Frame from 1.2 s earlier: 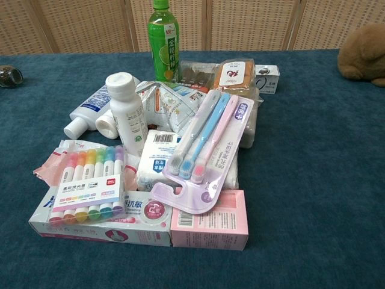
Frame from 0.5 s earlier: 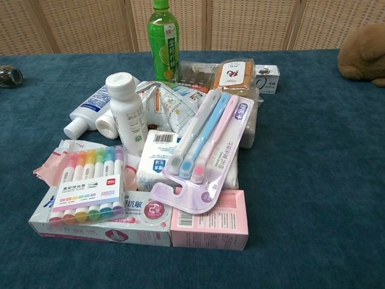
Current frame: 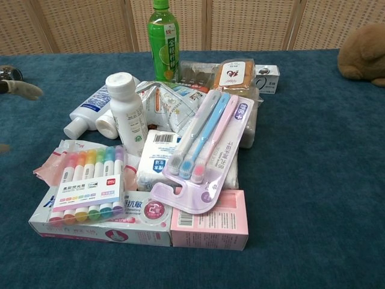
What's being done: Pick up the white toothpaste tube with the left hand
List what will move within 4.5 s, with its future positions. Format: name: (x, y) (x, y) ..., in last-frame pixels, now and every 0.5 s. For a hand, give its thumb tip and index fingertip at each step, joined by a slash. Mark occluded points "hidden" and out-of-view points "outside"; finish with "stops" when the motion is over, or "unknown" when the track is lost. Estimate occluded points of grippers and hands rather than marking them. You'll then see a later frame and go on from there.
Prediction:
white toothpaste tube: (101, 106) (101, 105) (99, 103) (93, 99) (93, 99) (93, 99) (93, 98) (90, 88) (69, 57) hidden
left robot hand: (8, 148)/(42, 93) (46, 161)/(76, 112) (48, 158)/(73, 114) (25, 125)/(42, 84) (29, 90)/(37, 47) (70, 99)/(72, 65) (90, 107)/(91, 76) (91, 101)/(95, 75) (72, 69)/(72, 45) outside

